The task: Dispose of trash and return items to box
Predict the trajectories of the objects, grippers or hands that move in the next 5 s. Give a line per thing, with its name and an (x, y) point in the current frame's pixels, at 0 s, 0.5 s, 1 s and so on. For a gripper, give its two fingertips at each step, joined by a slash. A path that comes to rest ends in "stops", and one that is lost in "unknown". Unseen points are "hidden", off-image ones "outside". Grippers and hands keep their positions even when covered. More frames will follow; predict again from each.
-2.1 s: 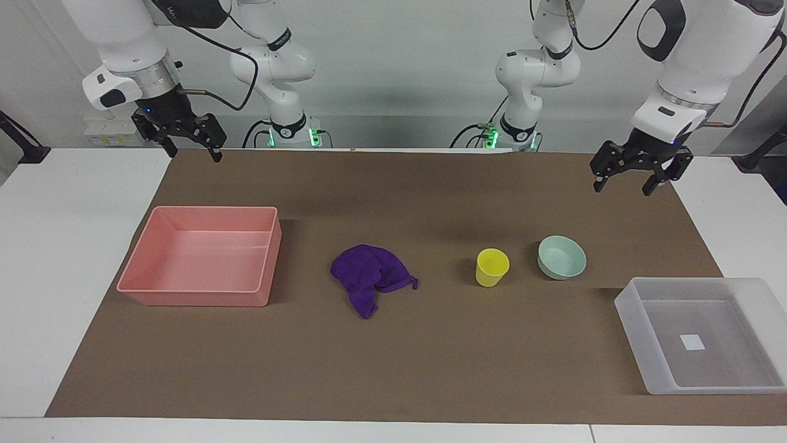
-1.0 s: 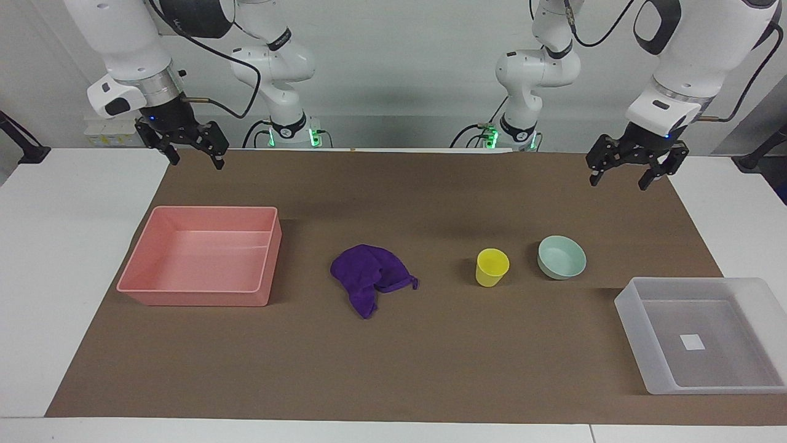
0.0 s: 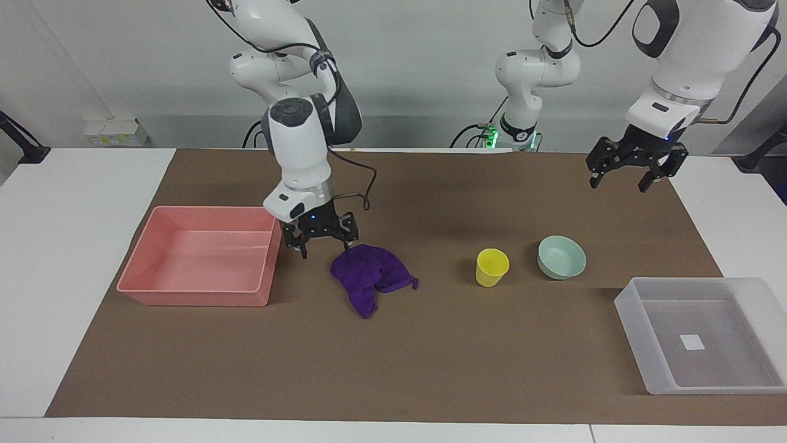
purple cloth: (370, 276) (371, 276) (370, 277) (358, 275) (335, 267) (264, 260) (203, 255) (208, 258) (218, 261) stops
pale green bowl: (562, 257) (562, 257) (562, 257) (562, 257) (562, 257) (562, 257) (563, 253) (607, 264) (694, 296) (725, 324) (711, 334)
robot's left gripper: (596, 185)/(641, 188) (589, 204)/(632, 207) (574, 219)/(615, 222) (570, 238)/(605, 237) (570, 249)/(601, 244) (567, 258)/(584, 254) (578, 253)/(579, 252) (625, 258)/(626, 258) (710, 285)/(711, 285) (746, 316)/(747, 315) (731, 328)/(732, 328)
robot's right gripper: (307, 255)/(345, 251) (344, 279)/(379, 272) (350, 281)/(374, 274) (356, 275)/(359, 274) (336, 257)/(339, 257) (261, 245)/(264, 245) (189, 244)/(192, 244) (200, 247)/(203, 247) (203, 256)/(212, 256) (198, 243)/(235, 248) (176, 194)/(217, 200)

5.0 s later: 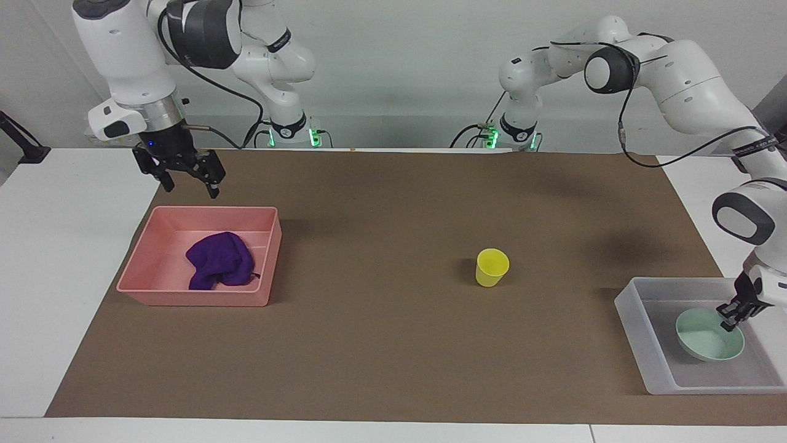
yellow cup: (492, 267) (492, 267) (492, 267) (492, 267) (492, 267) (492, 267) (513, 264) (602, 271) (689, 284) (711, 307) (714, 320)
robot's left gripper: (730, 328)/(731, 328) (724, 332)/(747, 327) (663, 296)/(708, 295) (552, 271)/(592, 274) (499, 262)/(535, 266) (495, 266)/(512, 268) (524, 264)/(525, 264) (626, 268)/(627, 268) (716, 277)/(717, 277) (731, 304)/(732, 303) (734, 316)/(734, 315)
robot's right gripper: (174, 191)/(216, 197) (156, 153)/(199, 160) (160, 156)/(203, 163) stops

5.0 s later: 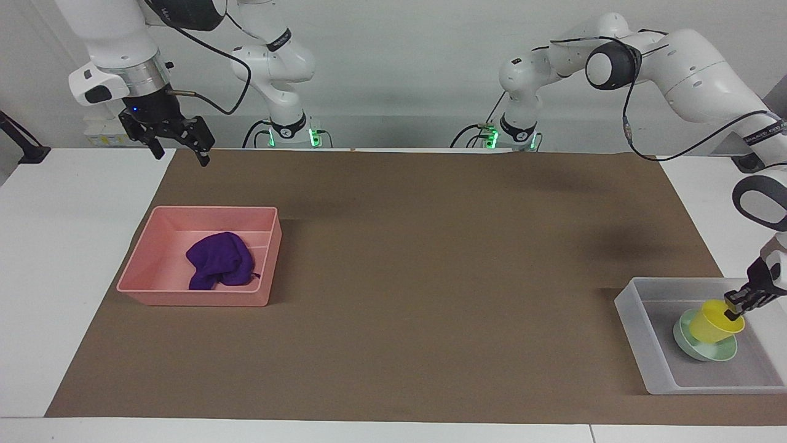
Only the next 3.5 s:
robot's left gripper: (733, 316)/(734, 316) (724, 321)/(731, 320) (712, 306)/(750, 302) (628, 251)/(674, 256) (580, 193)/(625, 199) (587, 164)/(632, 170) (594, 154)/(641, 159) (601, 151)/(647, 156)

